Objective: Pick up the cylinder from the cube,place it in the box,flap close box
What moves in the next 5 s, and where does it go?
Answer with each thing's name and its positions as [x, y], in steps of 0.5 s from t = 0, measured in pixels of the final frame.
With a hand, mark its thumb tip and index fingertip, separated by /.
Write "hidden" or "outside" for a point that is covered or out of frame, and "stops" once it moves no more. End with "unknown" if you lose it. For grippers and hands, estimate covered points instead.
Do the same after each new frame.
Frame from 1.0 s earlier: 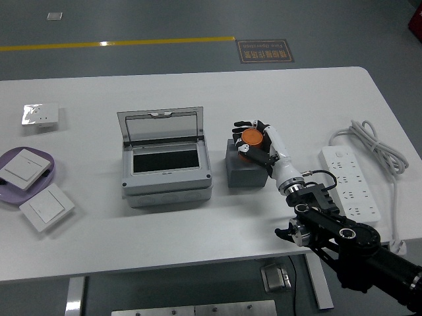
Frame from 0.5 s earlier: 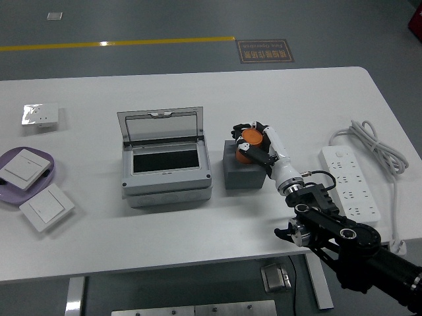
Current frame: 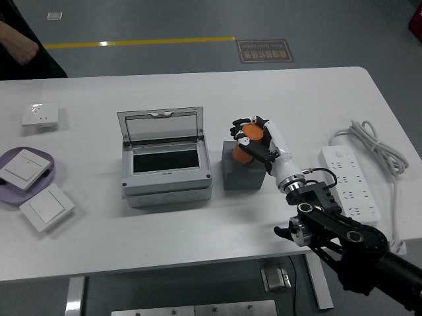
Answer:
orange cylinder: [248, 143] [196, 134] [164, 152] [167, 157] [174, 156] [166, 161] [162, 161] [162, 161] [162, 161] [162, 161] hidden
gray box with clear hinged lid: [166, 160] [166, 160] [166, 160] [166, 160] [167, 160] [169, 161] [169, 161] [169, 161] [169, 161] [169, 165] [170, 169]
black and white robot hand: [237, 135]/[233, 123] [179, 131]/[168, 115] [146, 161]/[136, 148] [148, 170]/[140, 157] [155, 165]/[148, 143] [147, 156]/[144, 118] [142, 116]/[153, 74] [179, 72]/[187, 50] [181, 91]/[183, 74] [181, 120]/[171, 101] [159, 161]/[150, 145]
human hand on the left: [37, 49]/[32, 58] [86, 49]/[78, 55] [132, 60]/[134, 71] [140, 82]/[135, 101] [140, 103]/[120, 135] [144, 108]/[125, 141] [144, 109]/[125, 142] [144, 107]/[125, 142] [144, 108]/[125, 142] [142, 110]/[125, 142] [139, 100]/[129, 128]
human hand on the right: outside [155, 14]/[159, 17] [177, 41]/[180, 45] [188, 76]/[201, 92] [187, 105]/[212, 133] [188, 110]/[211, 138] [188, 111]/[212, 140] [189, 111]/[211, 140] [189, 111]/[211, 141] [193, 111]/[212, 140] [192, 113]/[214, 137]

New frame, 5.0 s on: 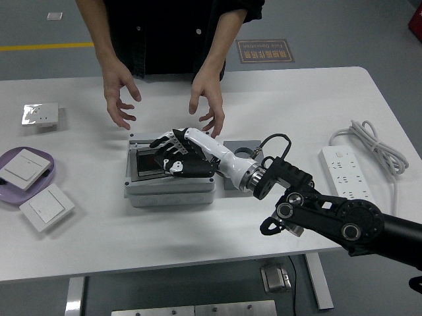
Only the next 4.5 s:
black and white robot hand: [159, 161]/[150, 145] [213, 128]/[200, 105] [264, 122]/[256, 99] [292, 118]/[288, 95] [299, 117]/[296, 95] [302, 117]/[300, 96] [305, 118]/[303, 97] [307, 118]/[305, 95] [311, 115]/[310, 92] [308, 113]/[308, 88]
human hand on the left: [139, 100]/[129, 128] [62, 45]/[55, 68] outside outside outside outside outside outside outside outside
human hand on the right: [192, 113]/[214, 137] [146, 67]/[152, 74] outside outside outside outside outside outside outside outside

